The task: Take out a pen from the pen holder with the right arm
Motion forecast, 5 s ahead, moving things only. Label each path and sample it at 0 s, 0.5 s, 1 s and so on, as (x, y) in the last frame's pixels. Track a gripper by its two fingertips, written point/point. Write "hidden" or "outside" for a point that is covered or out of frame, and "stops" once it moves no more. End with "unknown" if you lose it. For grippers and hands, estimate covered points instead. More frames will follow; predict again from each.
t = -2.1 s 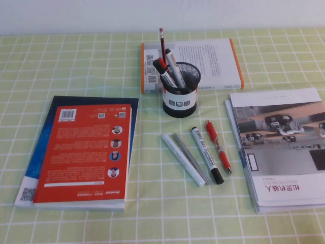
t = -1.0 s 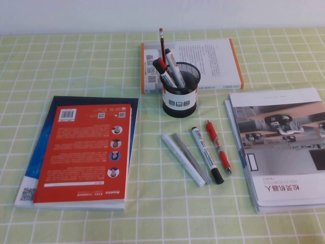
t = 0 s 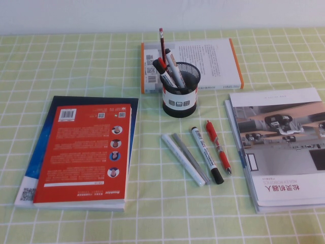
black robot gripper: outside outside outside outside outside (287, 167)/(280, 152) (243, 134)/(239, 116) (198, 101)/(198, 79) (154, 69)/(157, 42) (146, 63)/(150, 39) (140, 62)/(145, 39)

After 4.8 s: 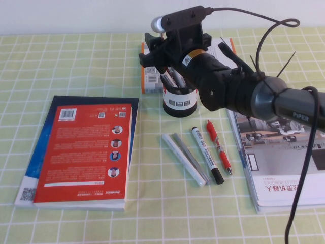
red pencil with eraser: (165, 67) (165, 67) (165, 67) (165, 67) (164, 67) (164, 67) (162, 68) (162, 63) (167, 39) (184, 31) (209, 118)
black robot gripper: (141, 60)/(146, 37) (139, 64)/(146, 41) (140, 63)/(150, 40) (144, 59)/(156, 37) (144, 56)/(152, 34) (137, 57)/(144, 38) (135, 58)/(145, 39) (135, 52)/(147, 32) outside outside (164, 70)/(179, 60)

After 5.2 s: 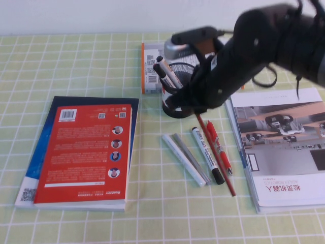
red pencil with eraser: (214, 151) (201, 161) stops
black robot gripper: (167, 103)/(180, 95) (161, 121)/(177, 113) (161, 121)/(177, 113) (162, 124)/(179, 114) (164, 121)/(178, 108) (211, 144)/(216, 128) (272, 186)/(266, 163) (301, 185)/(294, 156) outside outside outside

